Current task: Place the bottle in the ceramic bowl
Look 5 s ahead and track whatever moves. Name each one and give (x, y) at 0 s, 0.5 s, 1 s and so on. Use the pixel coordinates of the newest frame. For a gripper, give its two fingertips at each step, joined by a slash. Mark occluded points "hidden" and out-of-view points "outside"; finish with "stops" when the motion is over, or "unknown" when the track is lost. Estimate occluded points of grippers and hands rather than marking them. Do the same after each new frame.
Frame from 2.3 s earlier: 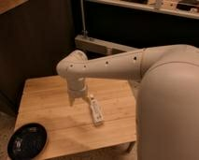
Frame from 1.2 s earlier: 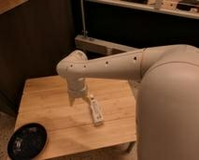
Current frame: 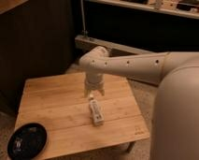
robot's right gripper: (84, 95)/(102, 92) (88, 92)/(106, 90) (92, 95)/(109, 94) (92, 98)/(108, 98) stops

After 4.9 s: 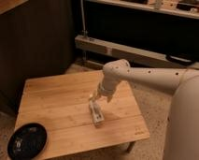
plastic bottle with white cap: (96, 111) (96, 111) (96, 111) (96, 111) (96, 111) (96, 111) (96, 111) (96, 111) (97, 111) (95, 110) (89, 108)
robot's right gripper: (91, 99)/(107, 99) (89, 90)/(106, 89) (91, 90)/(108, 91) (91, 97)/(107, 98) (88, 101)/(103, 101) (87, 105)/(102, 104) (84, 107)/(99, 104) (84, 106)/(99, 103) (86, 106)/(101, 104) (90, 105)/(97, 104) (86, 101)/(87, 101)

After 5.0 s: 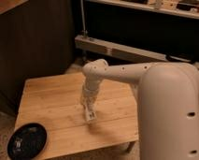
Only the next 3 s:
plastic bottle with white cap: (89, 108) (72, 109) (74, 104) (72, 105) (67, 108) (52, 116) (39, 123)
robot's right gripper: (86, 101)/(87, 101) (69, 101)/(71, 101) (71, 97)/(72, 97) (72, 97)/(73, 97) (64, 100)/(65, 100) (48, 110)/(49, 109) (33, 117)/(34, 116)

